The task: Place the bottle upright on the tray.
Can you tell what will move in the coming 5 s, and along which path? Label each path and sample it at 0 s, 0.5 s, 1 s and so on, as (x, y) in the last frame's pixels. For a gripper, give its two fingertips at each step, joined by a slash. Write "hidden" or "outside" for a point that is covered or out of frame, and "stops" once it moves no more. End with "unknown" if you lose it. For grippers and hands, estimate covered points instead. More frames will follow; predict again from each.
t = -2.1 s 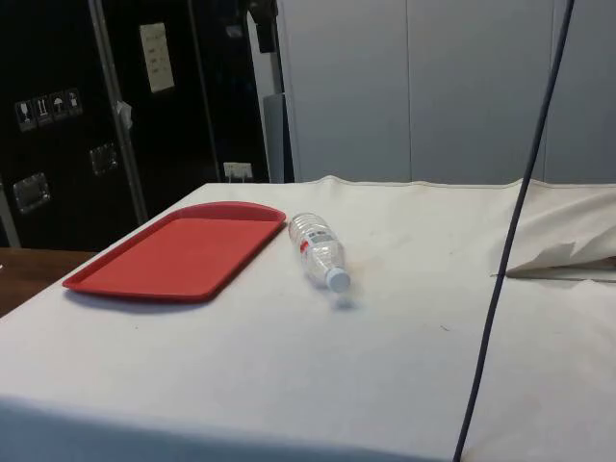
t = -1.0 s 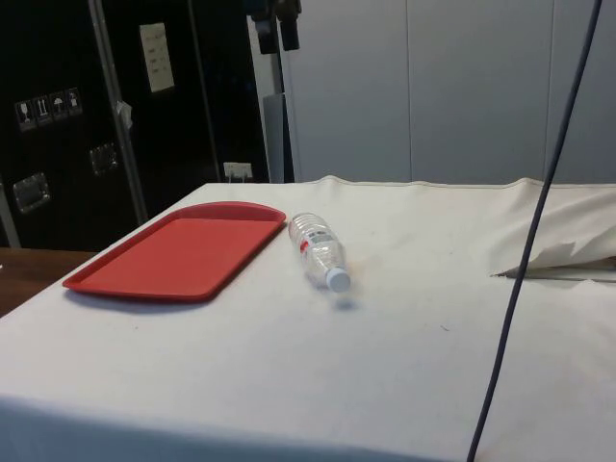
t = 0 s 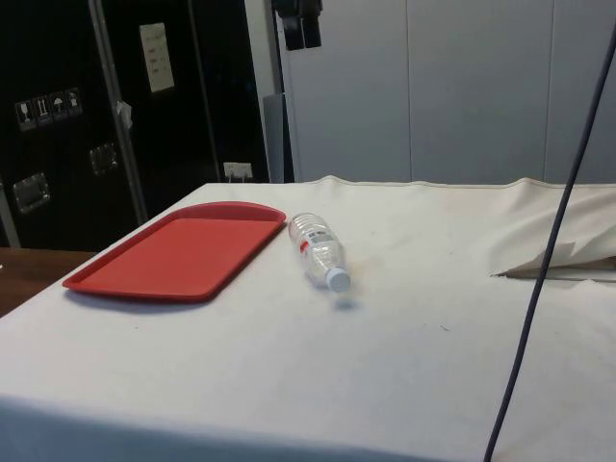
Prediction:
black two-finger gripper: (295, 49)/(314, 46) (302, 48)/(320, 44) (305, 52)/(321, 48) (305, 68)/(321, 62) (305, 87)/(321, 79) (306, 101)/(321, 91) (310, 113)/(324, 101) (314, 126)/(327, 113) (319, 140)/(329, 125) (322, 147)/(328, 132) (326, 155)/(327, 139)

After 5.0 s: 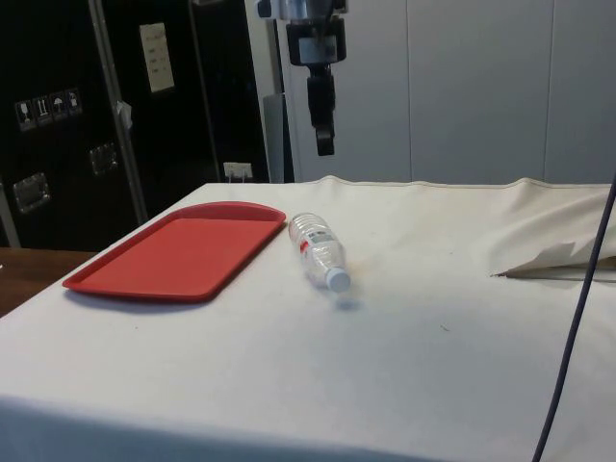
black two-finger gripper: (326, 155)/(327, 139) (331, 161)/(327, 143) (338, 168)/(327, 149) (341, 177)/(325, 156) (345, 184)/(325, 162) (349, 193)/(324, 171) (353, 200)/(323, 178) (357, 203)/(322, 182) (359, 205)/(320, 184) stops

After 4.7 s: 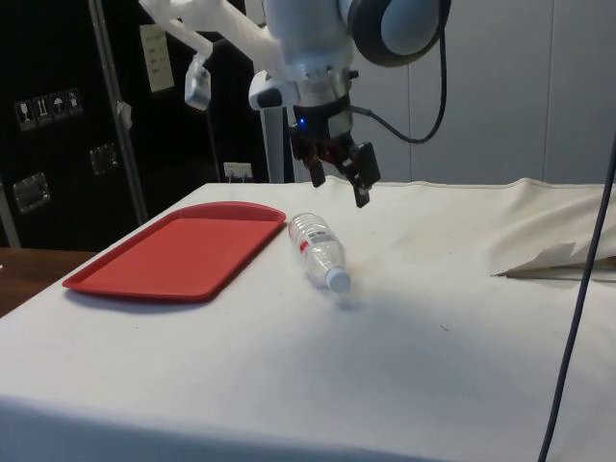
black two-finger gripper: (362, 206)/(318, 186) (364, 205)/(316, 187) (365, 204)/(314, 188) (366, 204)/(312, 189) (366, 203)/(310, 191) (366, 203)/(308, 193) (365, 204)/(307, 196) (364, 205)/(304, 200) (363, 207)/(301, 205) (360, 210)/(298, 211) (357, 213)/(295, 217)

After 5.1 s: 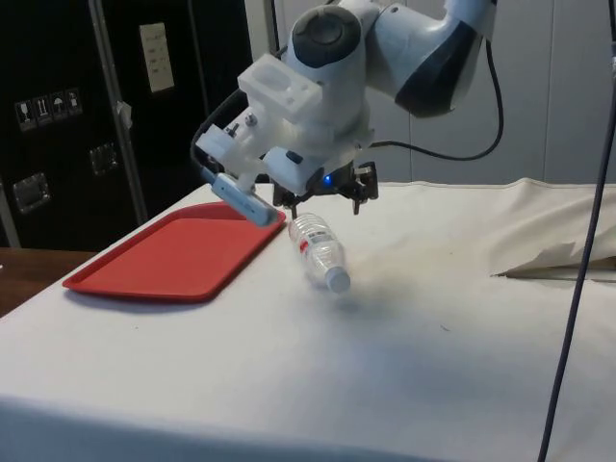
black two-finger gripper: (356, 214)/(295, 218) (351, 222)/(290, 230) (346, 231)/(285, 241) (342, 243)/(283, 252) (349, 248)/(290, 259) (348, 250)/(288, 261) (344, 251)/(285, 262) (340, 252)/(282, 263) (336, 253)/(282, 263) (332, 253)/(292, 260) (324, 247)/(290, 252)

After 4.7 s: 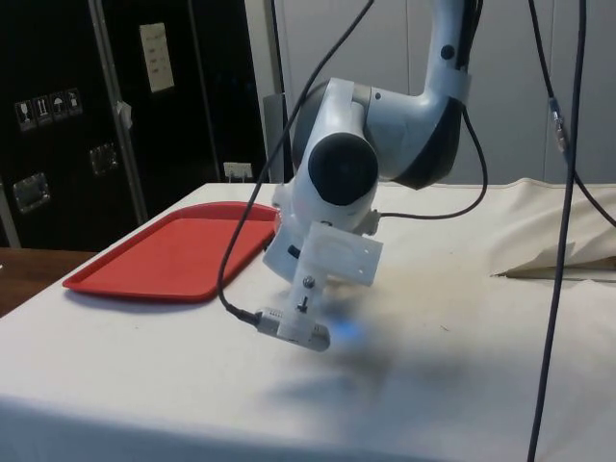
clear plastic water bottle: (314, 251) (304, 241) (294, 230) (285, 219) (277, 210) (271, 202) (266, 195) (264, 186) (263, 178) (258, 178) (251, 176)
black two-finger gripper: (330, 253)/(296, 259) (320, 242)/(286, 248) (311, 232)/(276, 237) (302, 220)/(268, 226) (294, 211)/(260, 216) (288, 203)/(253, 207) (284, 196)/(249, 199) (281, 187)/(247, 188) (279, 179)/(245, 178) (274, 179)/(240, 176) (266, 177)/(233, 172)

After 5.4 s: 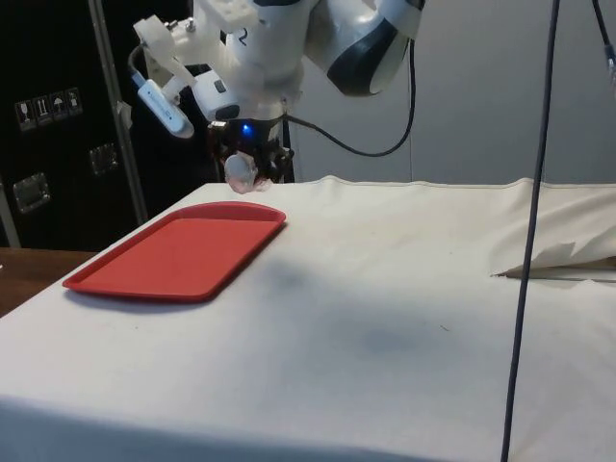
clear plastic water bottle: (246, 173) (243, 177) (238, 166) (230, 157) (222, 147) (215, 141) (207, 136) (203, 134) (200, 132) (196, 130) (191, 125)
black two-finger gripper: (260, 174)/(228, 168) (256, 178)/(224, 171) (249, 167)/(218, 160) (239, 160)/(211, 150) (229, 150)/(203, 140) (221, 145)/(197, 135) (213, 140)/(191, 129) (208, 137)/(187, 126) (203, 135)/(184, 124) (197, 131)/(180, 121) (191, 126)/(174, 115)

